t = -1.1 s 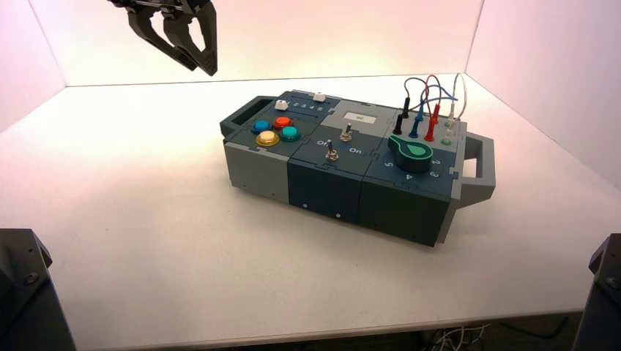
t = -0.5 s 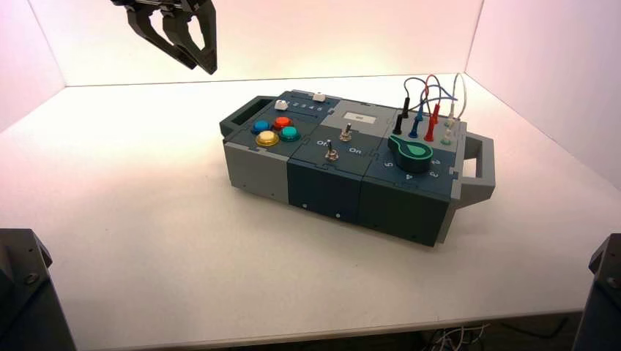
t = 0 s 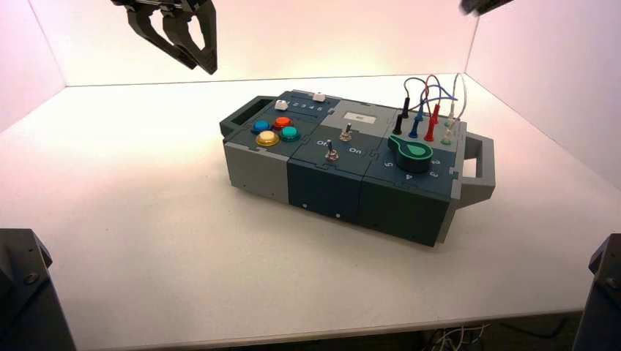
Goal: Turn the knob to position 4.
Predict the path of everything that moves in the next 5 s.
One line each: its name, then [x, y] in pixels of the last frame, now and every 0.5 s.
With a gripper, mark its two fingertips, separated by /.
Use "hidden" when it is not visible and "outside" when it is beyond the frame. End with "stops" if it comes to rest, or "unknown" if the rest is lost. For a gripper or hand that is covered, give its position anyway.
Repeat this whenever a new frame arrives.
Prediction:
robot's right gripper: outside [429, 64]/[430, 64] [405, 113]/[406, 113] [401, 131]/[401, 131] [395, 134]/[395, 134] [388, 144]/[388, 144] [394, 152]/[394, 152] [400, 148]/[400, 148] [428, 145]/[429, 145] [444, 175]/[444, 175] [427, 174]/[427, 174]

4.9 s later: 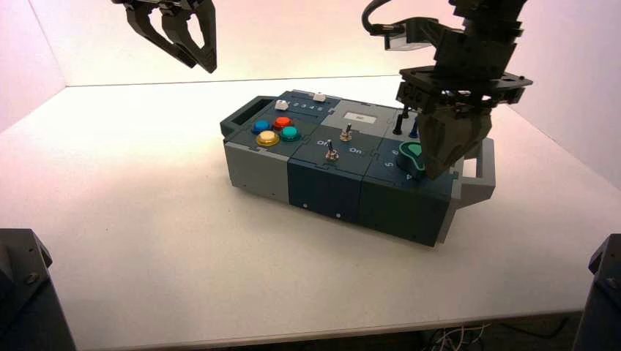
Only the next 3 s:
robot's right gripper: [430, 174]/[430, 174] [425, 174]/[425, 174] [423, 171]/[423, 171] [427, 168]/[428, 168] [433, 69]/[477, 68] outside outside

